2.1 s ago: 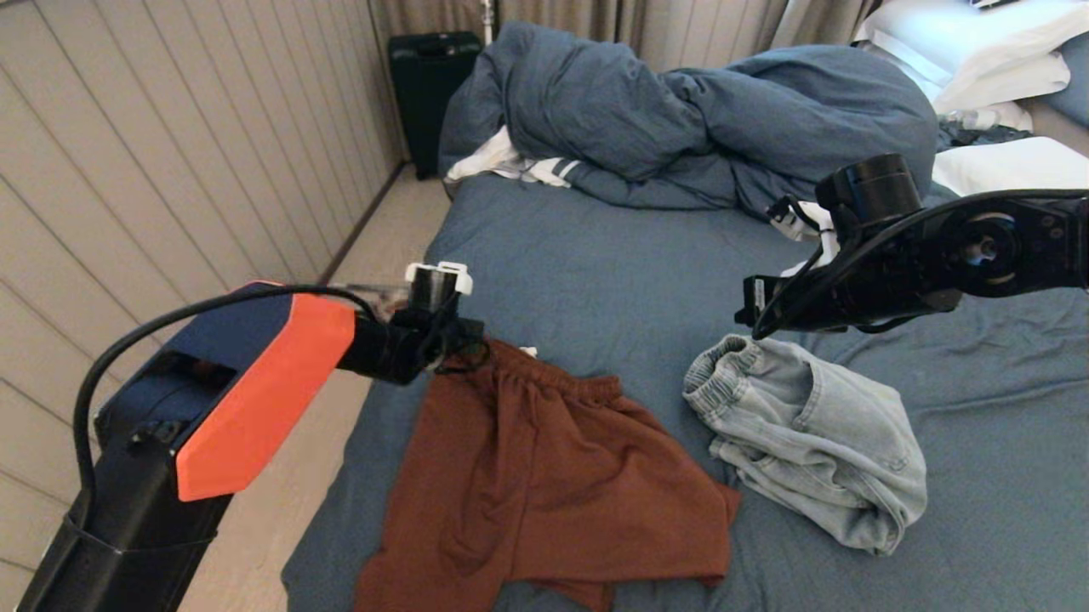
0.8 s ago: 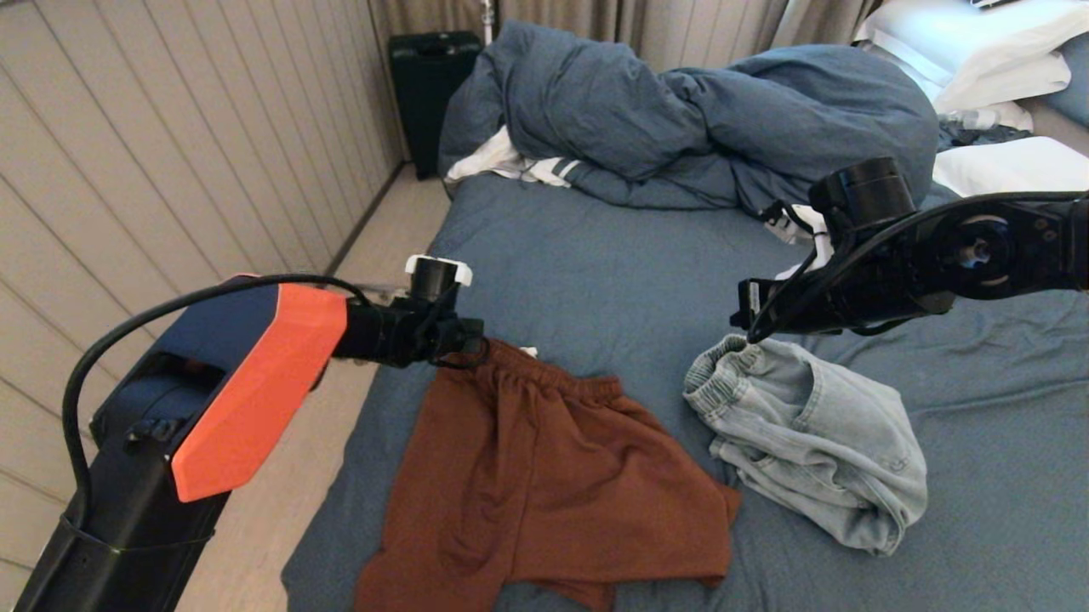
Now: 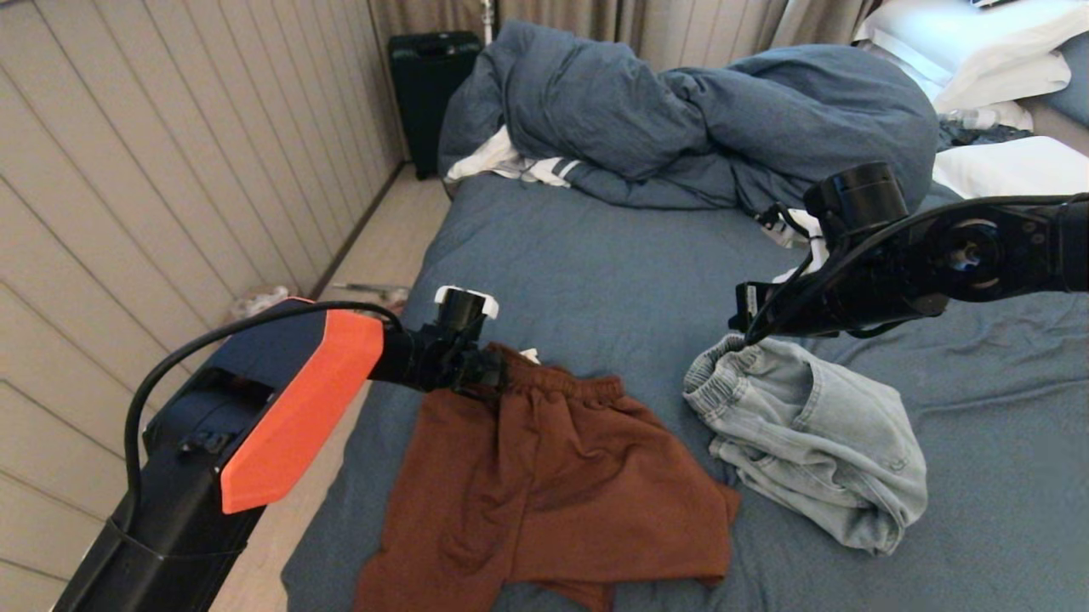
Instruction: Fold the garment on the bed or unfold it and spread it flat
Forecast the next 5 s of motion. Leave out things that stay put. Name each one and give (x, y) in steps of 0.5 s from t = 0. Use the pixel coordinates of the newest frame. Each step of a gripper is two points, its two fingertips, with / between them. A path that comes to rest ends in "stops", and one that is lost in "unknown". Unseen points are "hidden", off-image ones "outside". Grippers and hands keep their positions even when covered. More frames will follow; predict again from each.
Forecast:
rust-brown shorts: (528, 490) (523, 486) (500, 459) (492, 448) stops
robot's left gripper: (454, 359)/(502, 366) (470, 340)/(472, 341) (444, 297)/(447, 296) (430, 280)/(433, 280) (415, 281)/(430, 281) (401, 281)/(444, 281) (405, 299)/(447, 300) (490, 416)/(492, 416) (524, 534)/(526, 535) (558, 553)/(560, 553) (546, 533)/(575, 544)
robot's right gripper: (727, 324)/(730, 324) (727, 325)/(729, 325) (724, 328)/(726, 328) (723, 328)/(725, 328) (723, 328)/(725, 328) (721, 330)/(724, 330) (716, 335)/(718, 335) (682, 372)/(684, 372) (662, 429)/(664, 429) (649, 463)/(651, 462) (648, 463)/(651, 462)

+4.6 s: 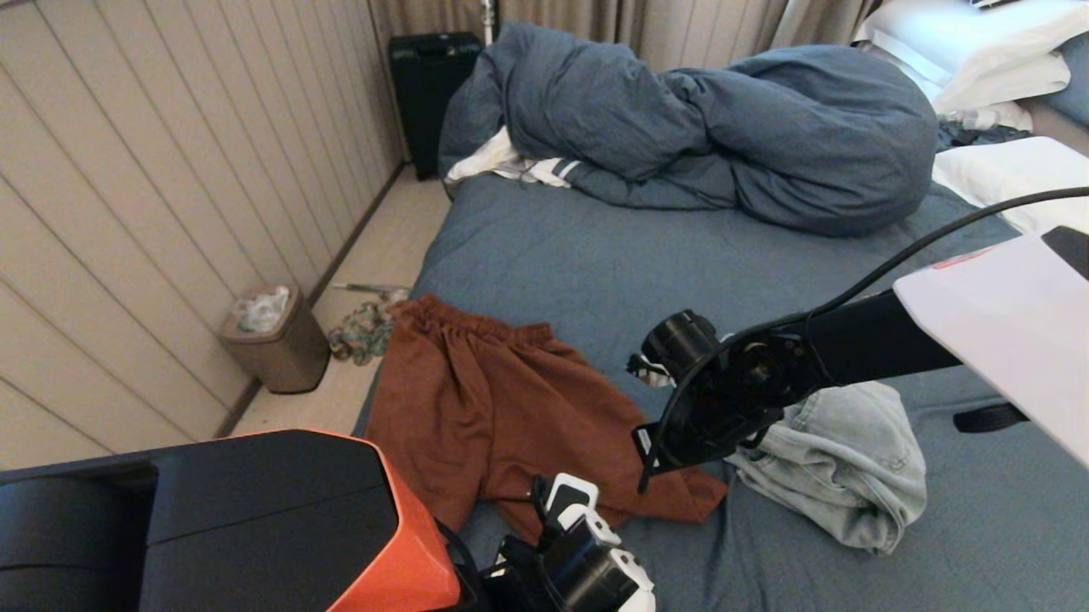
robot's left gripper: (560, 553)/(562, 553) (534, 525)/(572, 539) (513, 519)/(573, 541) (539, 525)/(545, 528) (546, 540)/(547, 540) (553, 590)/(554, 591) (546, 546)/(576, 559) (507, 520)/(564, 537) (513, 528)/(553, 540) (534, 533)/(535, 534) (526, 569)/(527, 570)
robot's right gripper: (649, 464)/(651, 463) (648, 462)/(650, 462) (648, 461)/(650, 461) (649, 455)/(651, 454) (649, 449)/(652, 448) (650, 444)/(652, 444) (653, 440)/(655, 440) (655, 434)/(657, 433) (657, 424)/(659, 423) stops

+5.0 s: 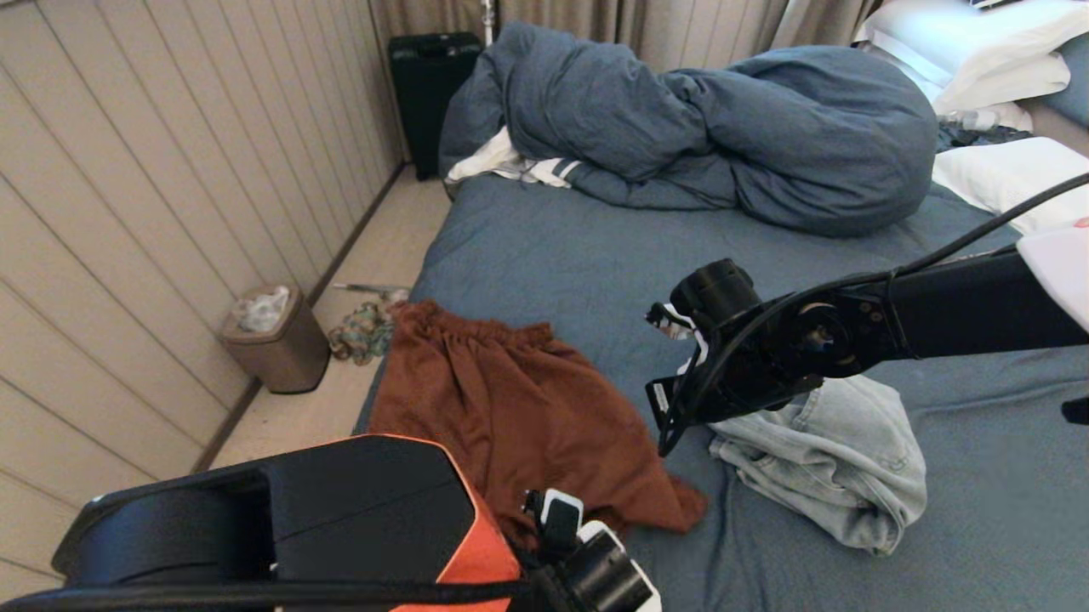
rust-brown shorts: (492, 457) (498, 478) stops
robot's left gripper: (526, 569)/(527, 570) outside outside outside (536, 541)/(575, 558) (501, 501)/(568, 525) (451, 443)/(526, 455) (459, 434)/(532, 446) (499, 415)/(565, 437) (522, 406)/(582, 433) (506, 361)/(561, 385)
robot's right gripper: (658, 416)/(660, 415) (658, 416)/(660, 416) (657, 418)/(659, 418) (656, 418)/(659, 418) (658, 416)/(660, 415) (657, 417)/(659, 416) (636, 414)/(638, 413) (649, 465)/(651, 464) (659, 497)/(661, 496) (690, 506)/(692, 505) (690, 506)/(692, 505)

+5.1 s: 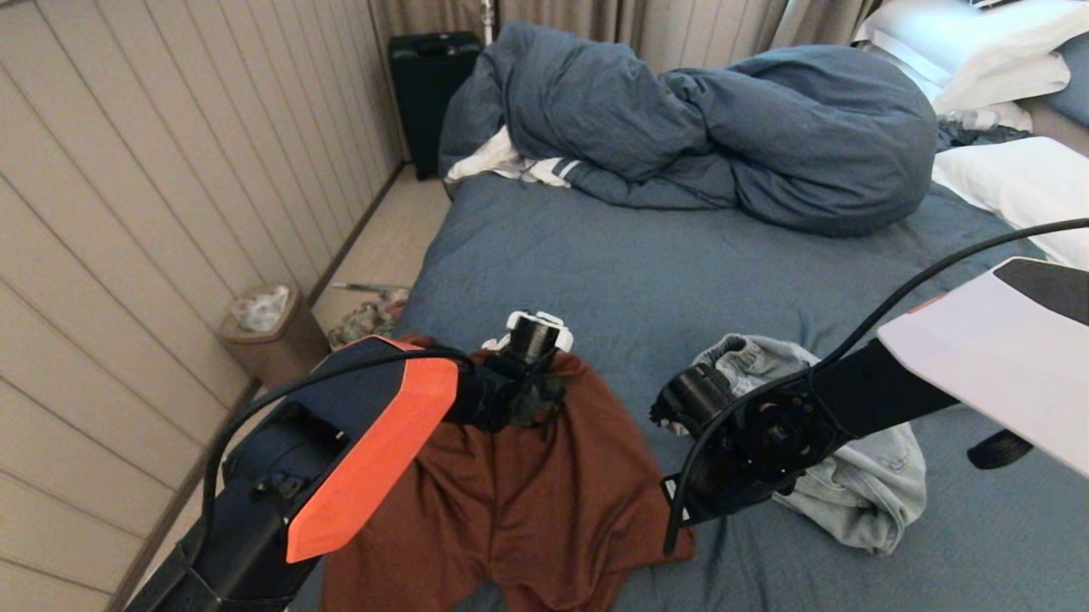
robot's left gripper: (502, 358)/(557, 382) (481, 348)/(534, 371) (458, 327)/(512, 348) (455, 317)/(510, 336) (451, 301)/(508, 318) (453, 287)/(513, 302) (460, 290)/(519, 304) (463, 288)/(527, 298) (423, 350)/(493, 344) (374, 395)/(435, 388) (382, 393)/(384, 392)
robot's right gripper: (689, 505)/(692, 505) (690, 514)/(692, 513) (675, 522)/(677, 521) (663, 466)/(665, 466) (682, 427)/(684, 427) (678, 426)/(680, 426) (677, 424)/(680, 424) (670, 410)/(672, 410) (629, 350)/(631, 350) (586, 335)/(588, 335) (551, 332)/(552, 332)

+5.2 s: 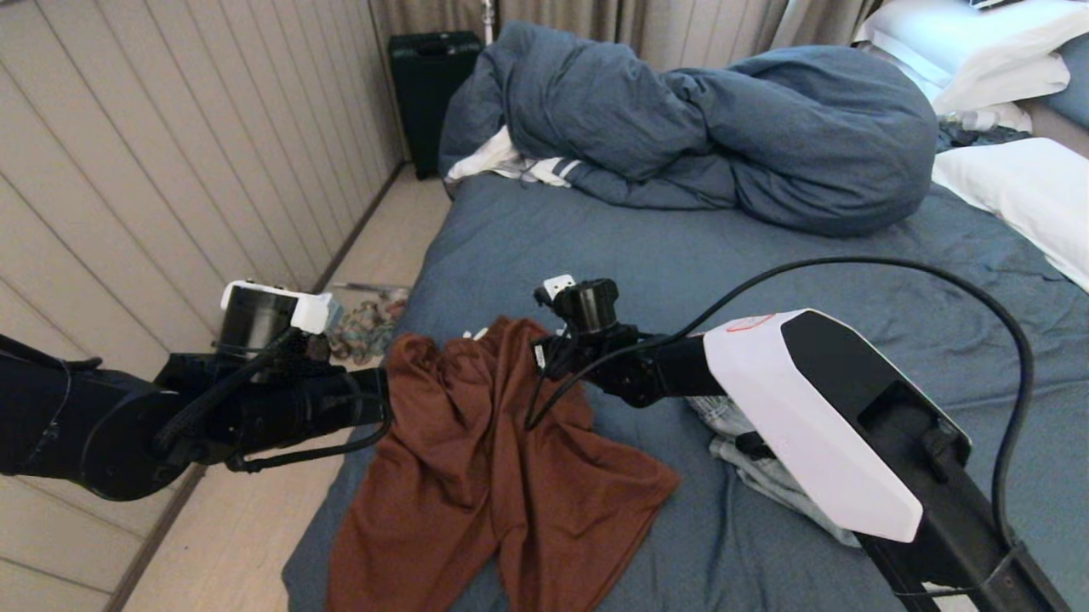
rust-brown shorts: (487, 481) (487, 481) (487, 481) (487, 481) (487, 481) (490, 476) (517, 457) (538, 438) stops
robot's left gripper: (382, 393)/(383, 392) (384, 397)/(385, 397) (384, 401)/(385, 401) (385, 406)/(387, 406) (387, 409)/(388, 409) (389, 411)/(390, 411) (392, 415)/(393, 415) (394, 420)/(395, 420) stops
robot's right gripper: (546, 339)/(548, 338) (553, 351)/(554, 350) (541, 359)/(568, 348) (533, 374)/(576, 356) (549, 371)/(556, 368) (577, 355)/(579, 354) (630, 324)/(632, 324) (667, 314)/(669, 313) (679, 312)/(681, 312) (657, 310)/(692, 305) (641, 321)/(670, 319)

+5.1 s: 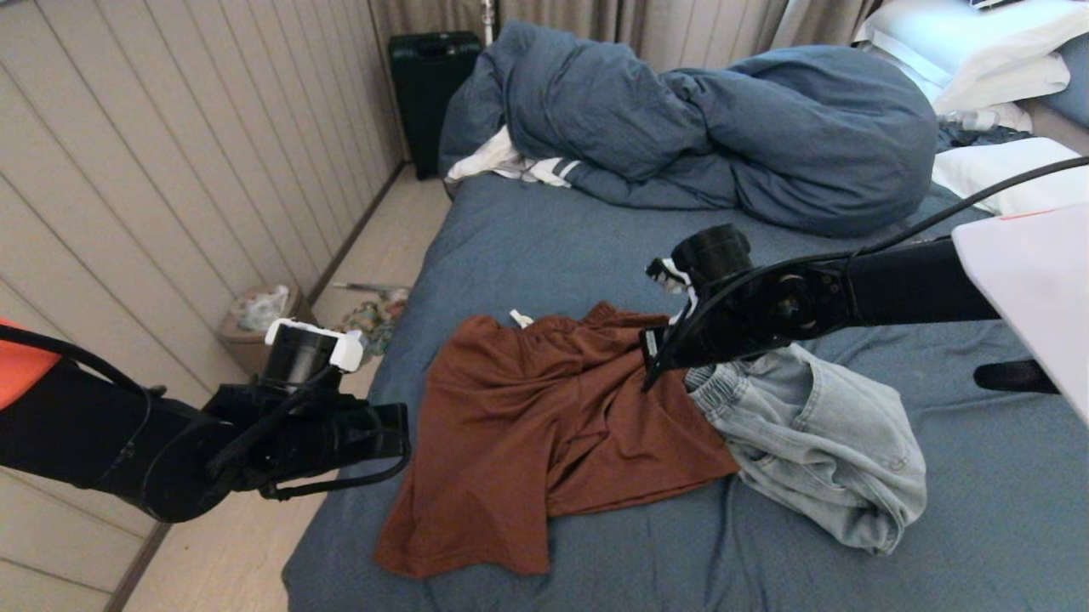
rust-brown shorts: (543, 433) (543, 433) (543, 433) (543, 433) (543, 433) (543, 434) (547, 438) (553, 444) (559, 449) stops
robot's left gripper: (400, 427)/(401, 426) (409, 440)/(410, 440) (416, 453)/(418, 453) stops
robot's right gripper: (645, 358)/(655, 356) (620, 444)/(622, 443) (595, 476)/(598, 474) (584, 497)/(618, 468) (577, 496)/(622, 459) (593, 493)/(616, 474) (640, 505)/(642, 503) (688, 542)/(690, 539) (702, 562)/(704, 559) (692, 582)/(725, 548) (669, 476)/(725, 442)

